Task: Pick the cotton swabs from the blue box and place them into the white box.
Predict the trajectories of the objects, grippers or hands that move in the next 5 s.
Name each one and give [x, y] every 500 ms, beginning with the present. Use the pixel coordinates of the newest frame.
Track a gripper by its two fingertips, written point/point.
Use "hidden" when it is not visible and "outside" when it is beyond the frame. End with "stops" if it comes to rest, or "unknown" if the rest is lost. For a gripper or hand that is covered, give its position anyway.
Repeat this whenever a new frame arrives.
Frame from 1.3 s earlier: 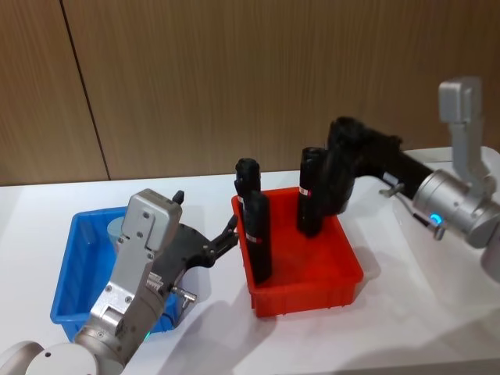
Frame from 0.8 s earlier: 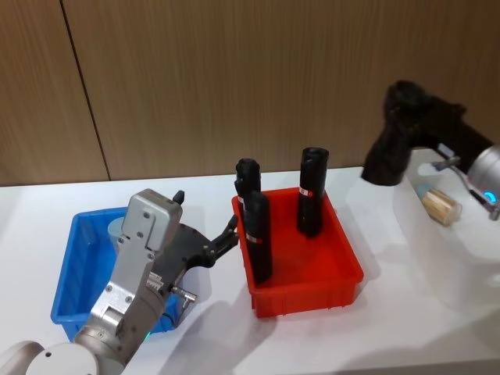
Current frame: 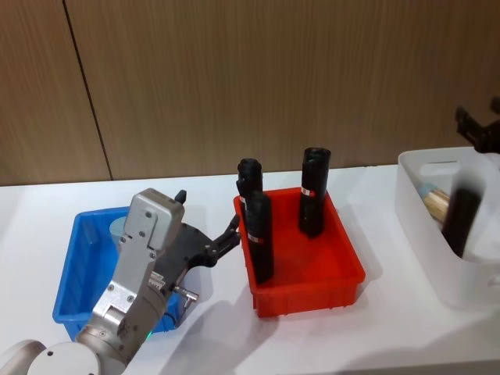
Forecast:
black trash bag roll: [462, 219] [486, 238] [489, 246] stops
robot's right gripper: [458, 110]/[491, 100] [462, 113]/outside [464, 112]/outside stops

